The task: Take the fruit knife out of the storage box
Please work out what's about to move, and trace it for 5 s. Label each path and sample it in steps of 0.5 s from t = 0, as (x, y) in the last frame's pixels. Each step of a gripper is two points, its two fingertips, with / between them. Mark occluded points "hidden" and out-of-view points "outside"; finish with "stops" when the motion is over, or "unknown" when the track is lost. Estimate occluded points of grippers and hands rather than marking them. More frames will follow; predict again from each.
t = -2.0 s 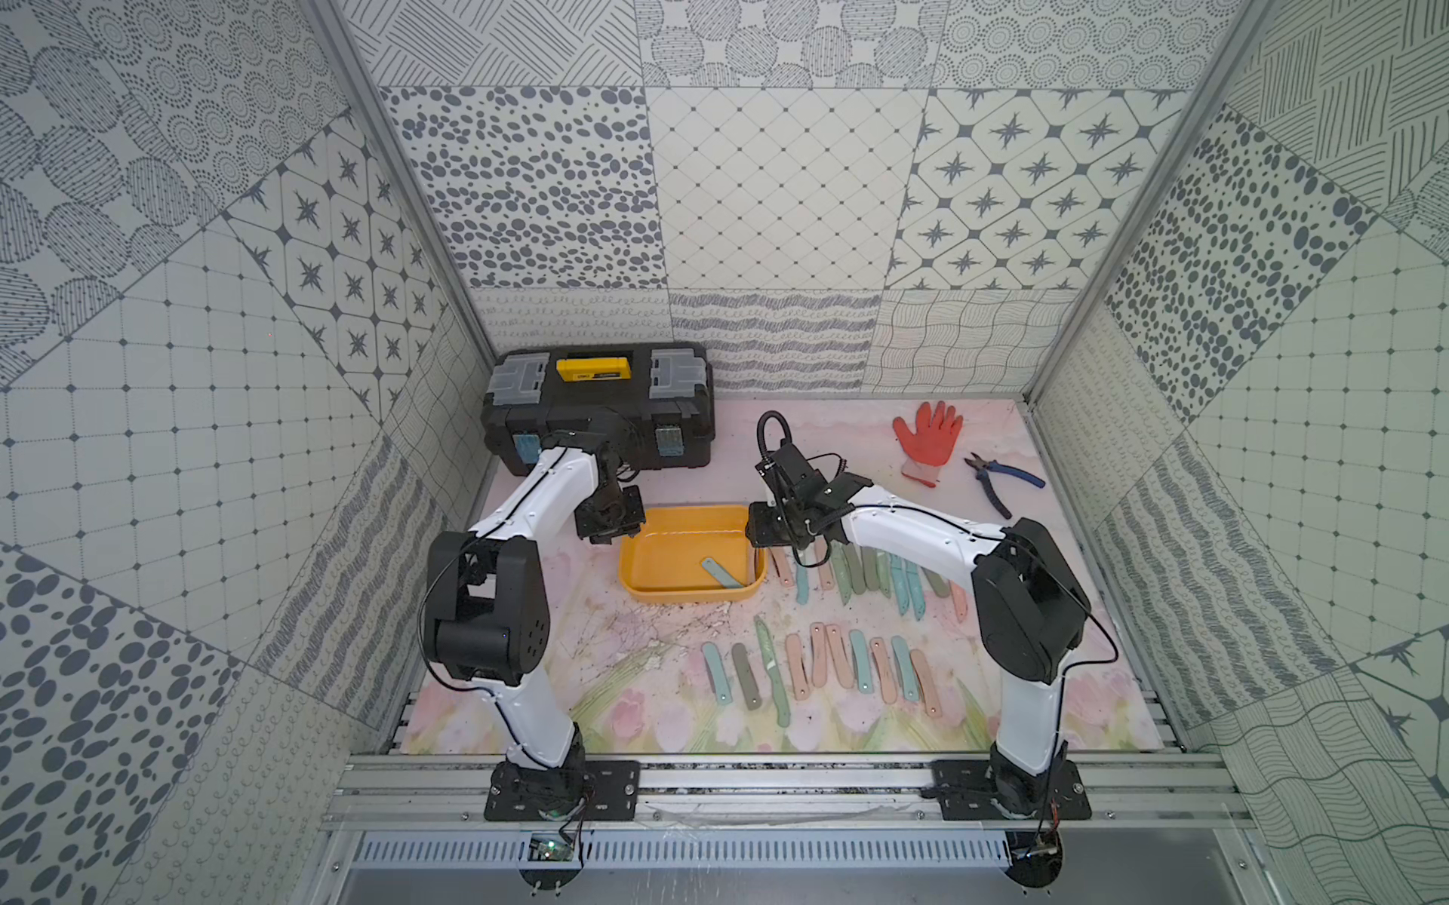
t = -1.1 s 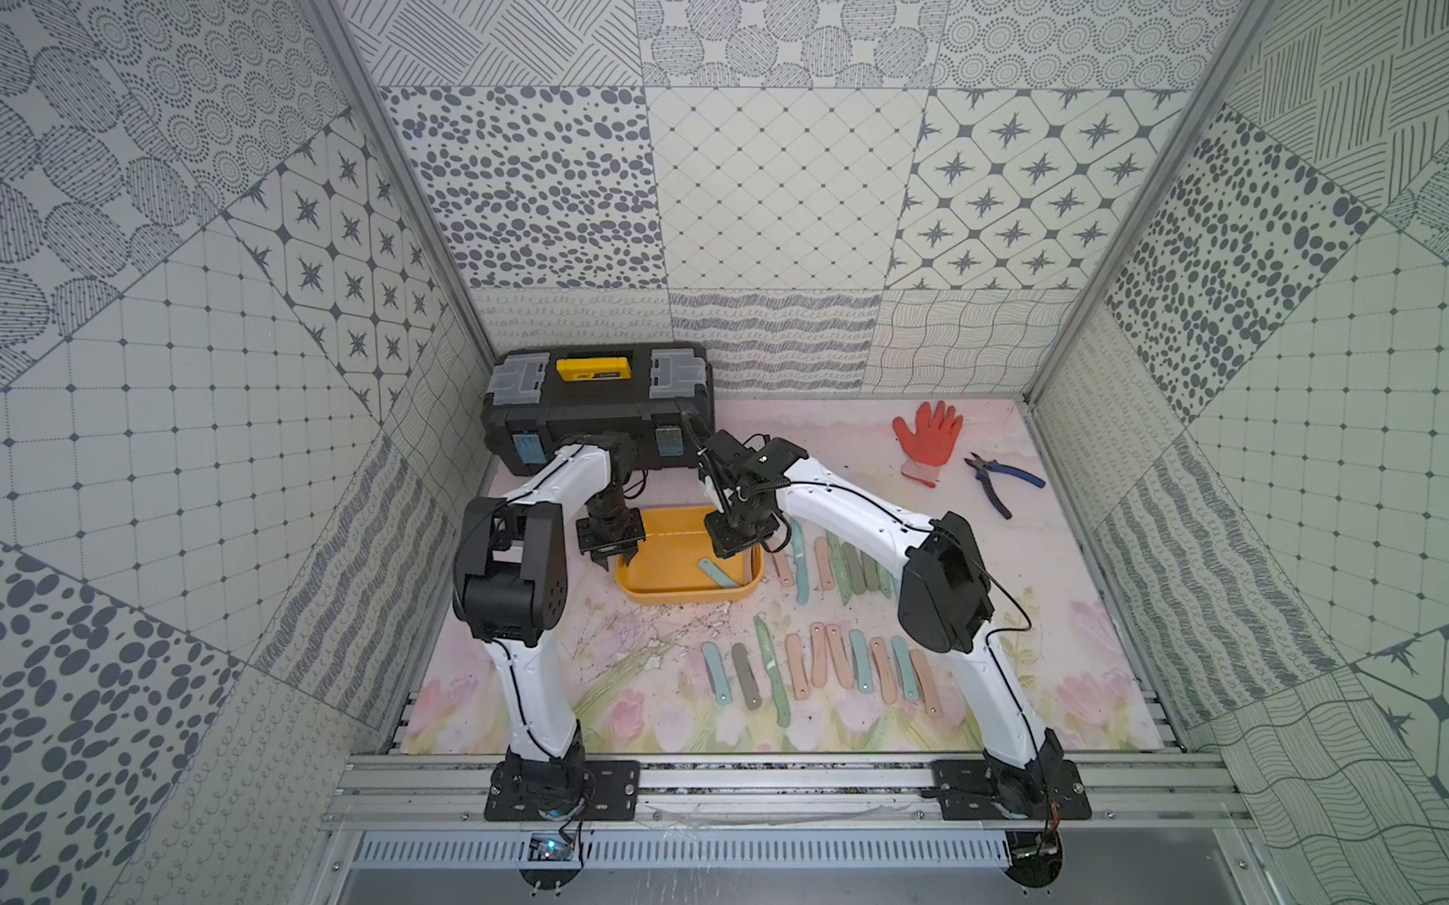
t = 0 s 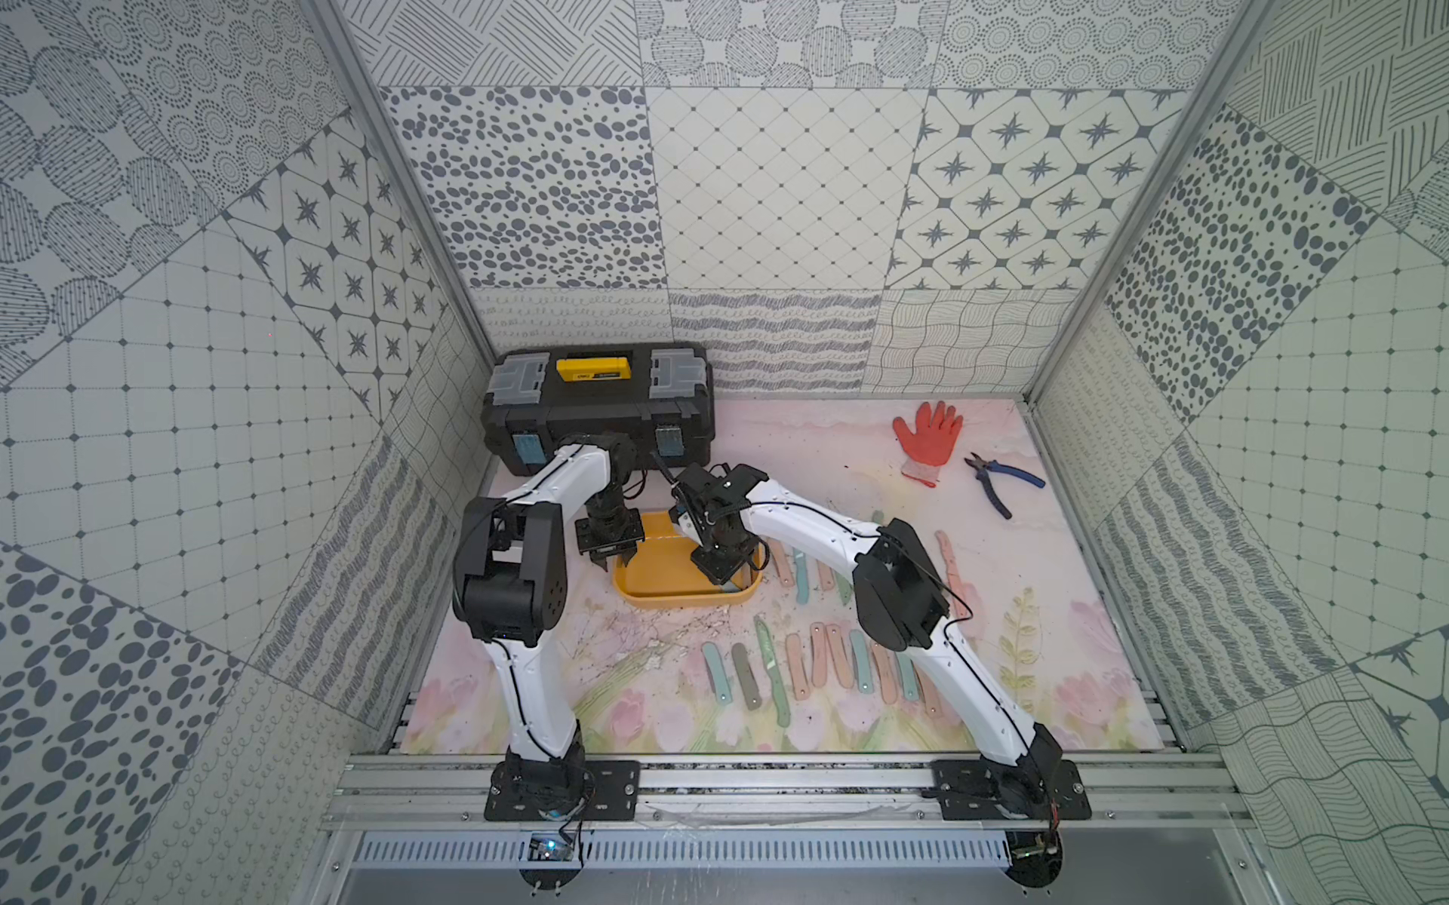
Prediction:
short teal fruit knife: (722, 572) (724, 572) (724, 572) (725, 572) (726, 571) (727, 570) (723, 546) (726, 547) (721, 602) (707, 655) (698, 677)
right gripper: (716, 581)/(733, 568) (711, 567)/(733, 555) (709, 561)/(733, 550) (711, 563)/(733, 554) (713, 566)/(733, 557) (716, 568)/(733, 561) (714, 543)/(730, 537) (717, 544)/(733, 537) (711, 600)/(727, 594) (698, 656)/(714, 653) (689, 680)/(705, 677)

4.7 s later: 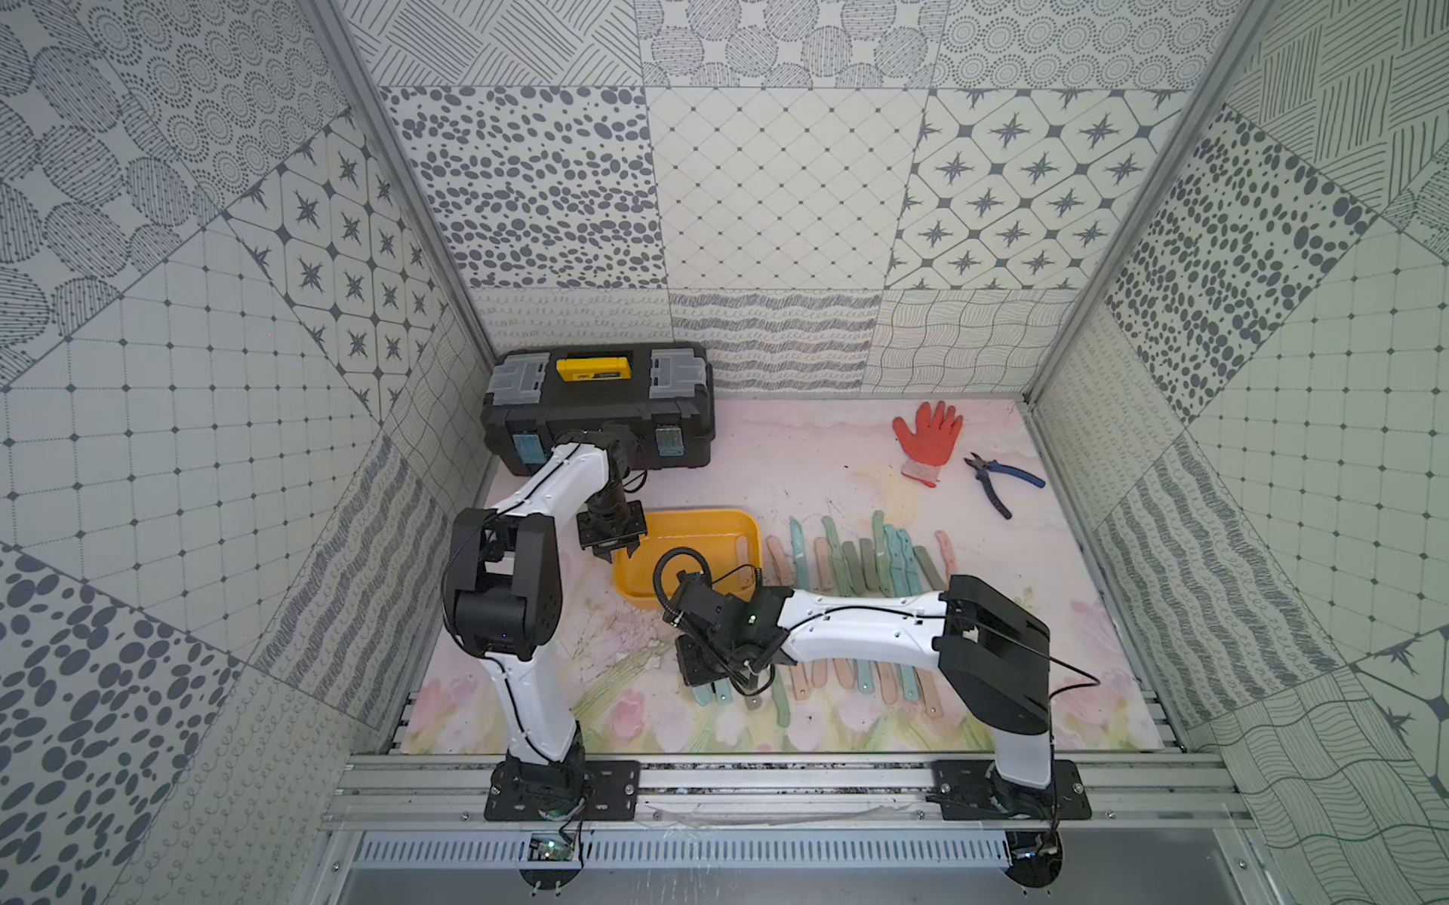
right gripper: (693, 679)/(709, 676) (686, 680)/(702, 678) (682, 682)/(701, 680) (684, 664)/(707, 661) (695, 615)/(720, 610) (706, 567)/(733, 559) (717, 557)/(744, 549) (725, 571)/(752, 565) (723, 569)/(749, 564) stops

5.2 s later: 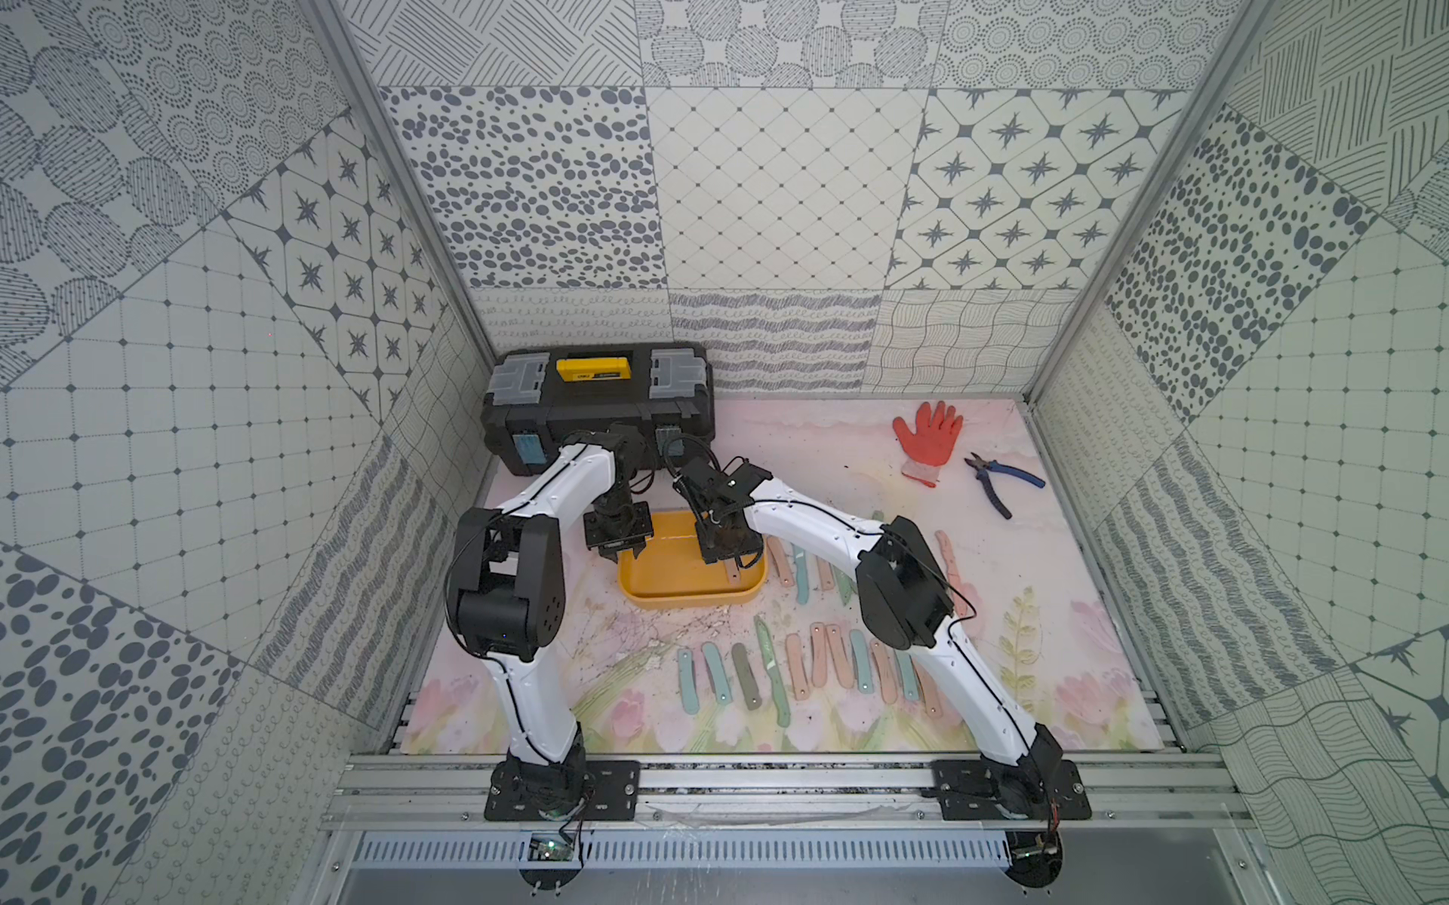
pink fruit knife: (733, 563) (731, 563) (731, 563) (731, 552) (731, 543) (781, 534) (821, 548) (860, 561) (843, 563) (826, 565) (815, 566)
right gripper: (722, 561)/(740, 557) (722, 559)/(738, 557) (722, 559)/(738, 557) (722, 548)/(738, 545) (722, 541)/(738, 536) (772, 525)/(788, 523) (812, 538)/(827, 536) (851, 552)/(867, 550) (834, 556)/(850, 553) (817, 559)/(832, 557) (806, 561)/(821, 559)

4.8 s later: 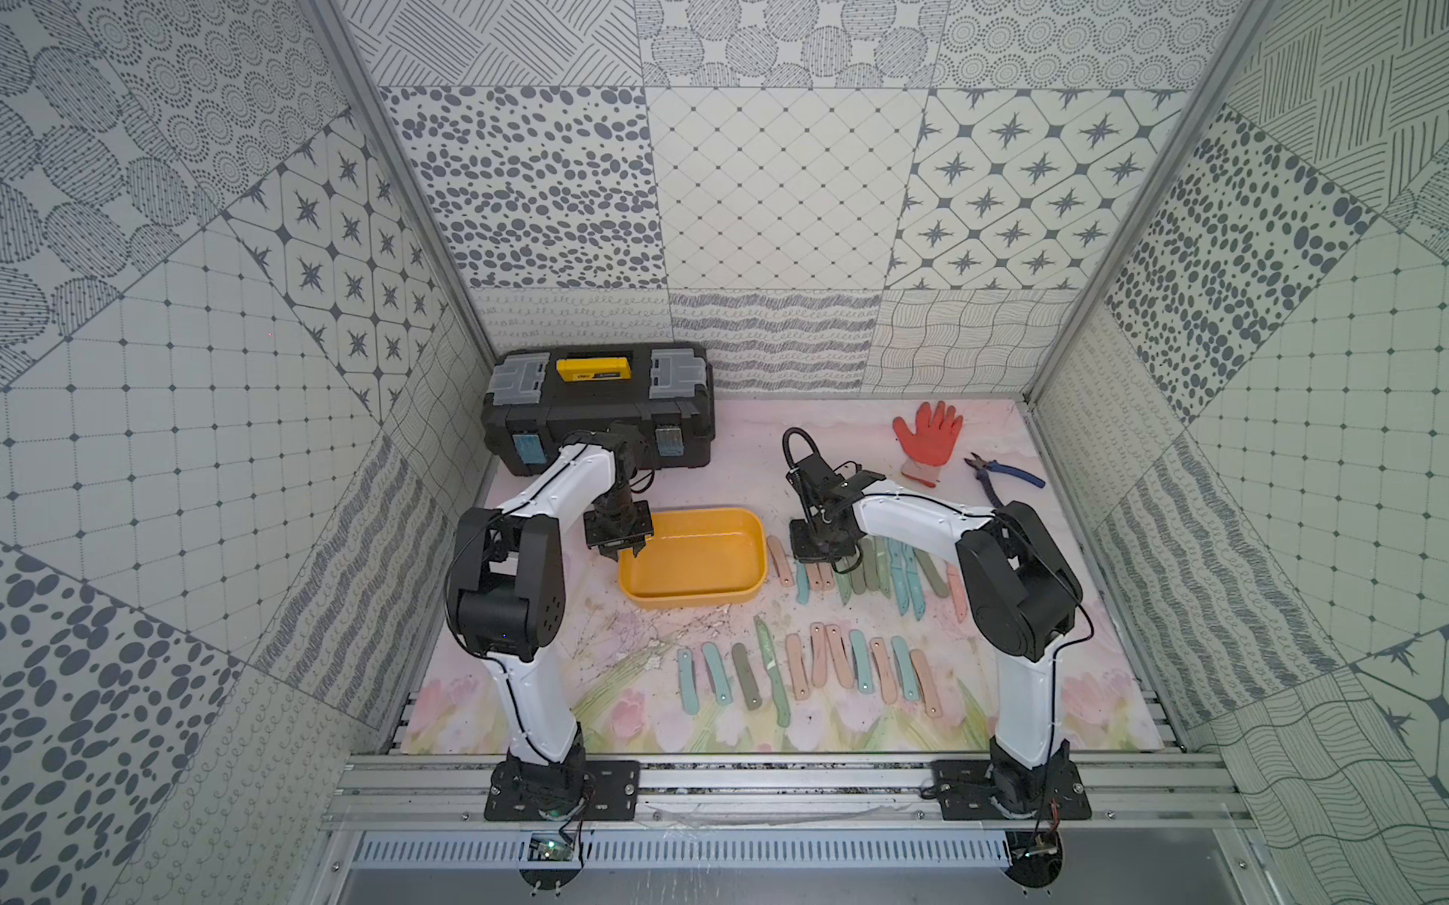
yellow storage box: (693, 557) (693, 557) (693, 557) (693, 557) (693, 557) (693, 557) (693, 557) (699, 551) (698, 545) (684, 536) (677, 532)
right gripper: (806, 561)/(822, 559) (805, 561)/(821, 559) (804, 561)/(820, 559) (801, 561)/(818, 559) (799, 560)/(820, 558) (800, 548)/(820, 546) (812, 520)/(826, 510) (822, 524)/(832, 509) stops

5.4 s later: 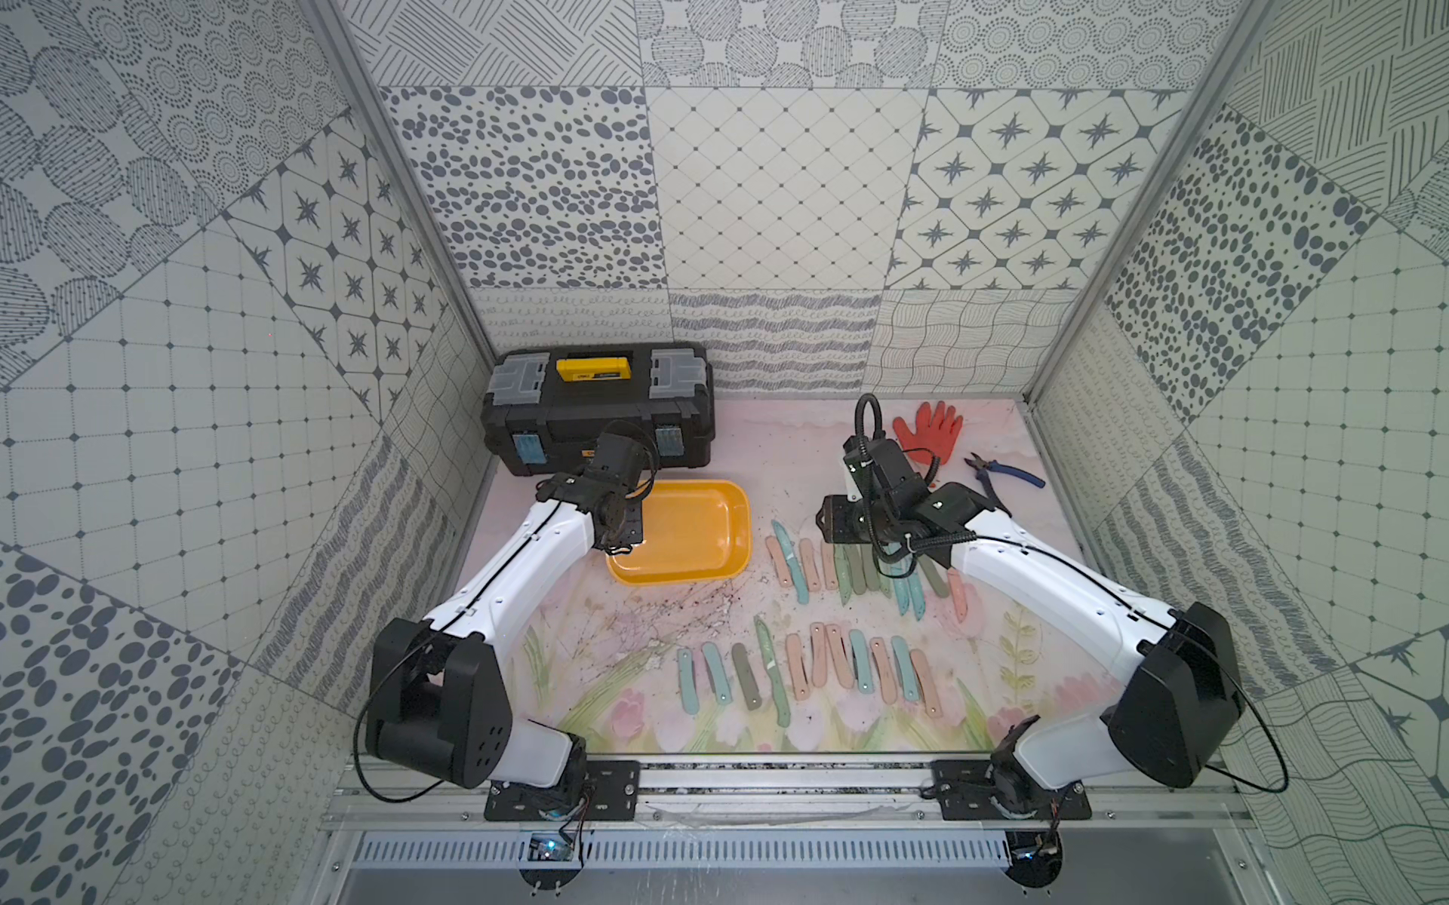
left gripper: (605, 548)/(618, 548) (606, 549)/(618, 548) (607, 550)/(618, 548) (601, 551)/(618, 548) (595, 543)/(629, 539) (588, 537)/(632, 531) (575, 536)/(619, 529) (538, 546)/(602, 540) (505, 560)/(592, 553) (504, 574)/(592, 564) (511, 580)/(596, 566)
right gripper: (820, 532)/(829, 516) (818, 532)/(828, 516) (817, 532)/(826, 516) (816, 532)/(825, 516) (814, 533)/(823, 516) (829, 537)/(833, 513) (871, 532)/(871, 503) (911, 540)/(914, 510) (930, 553)/(935, 524) stops

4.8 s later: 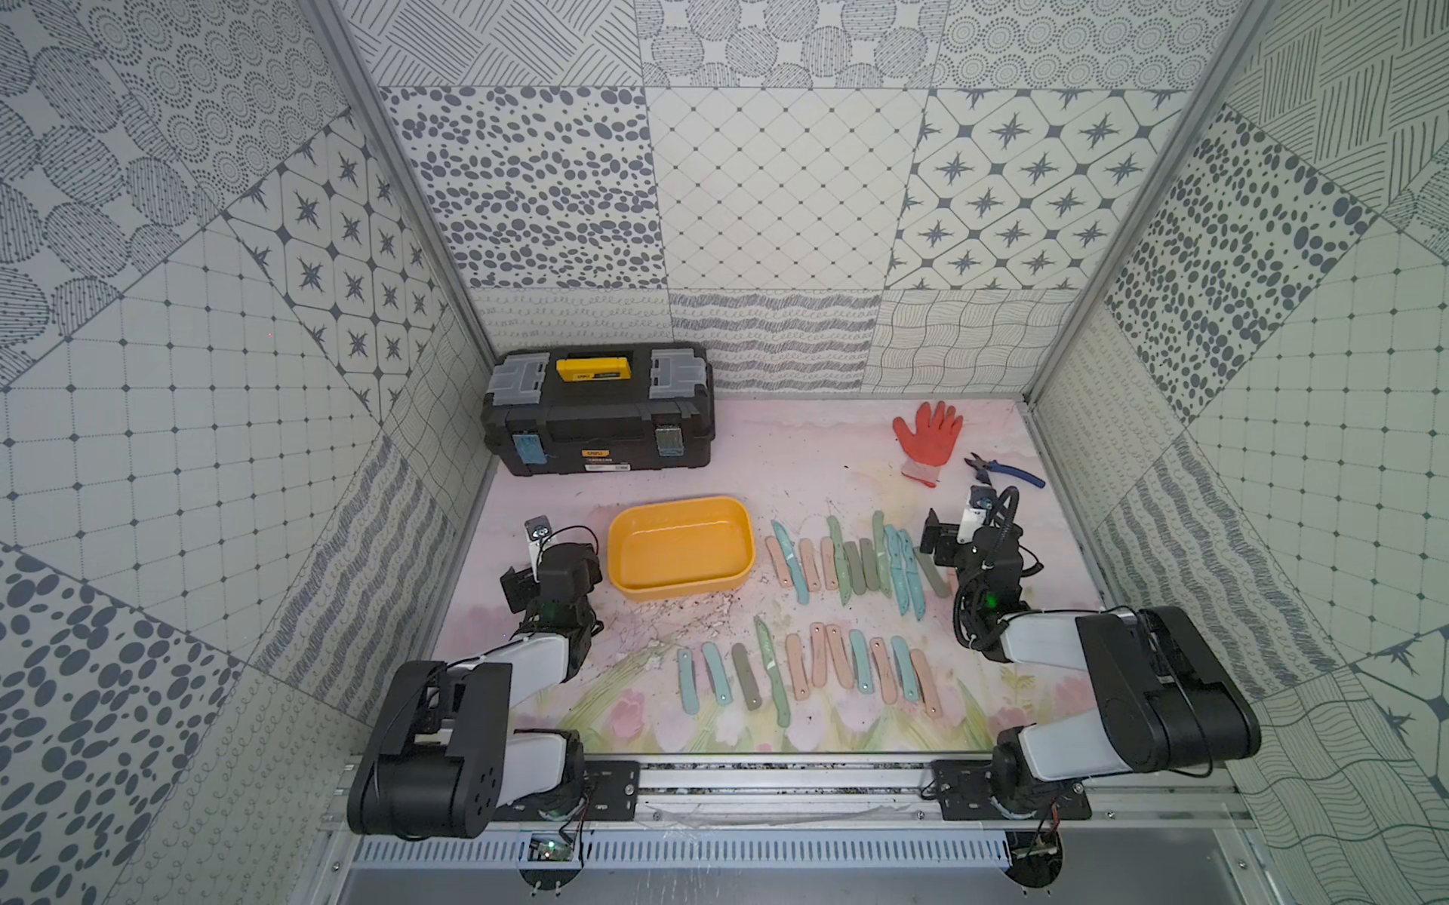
yellow storage box: (679, 548) (686, 546) (692, 544) (697, 543) stops
left gripper: (507, 586)/(593, 572) (518, 571)/(601, 557) (528, 555)/(609, 542) (537, 543)/(616, 529) (548, 543)/(625, 532) (552, 548)/(632, 541) (546, 545)/(623, 534) stops

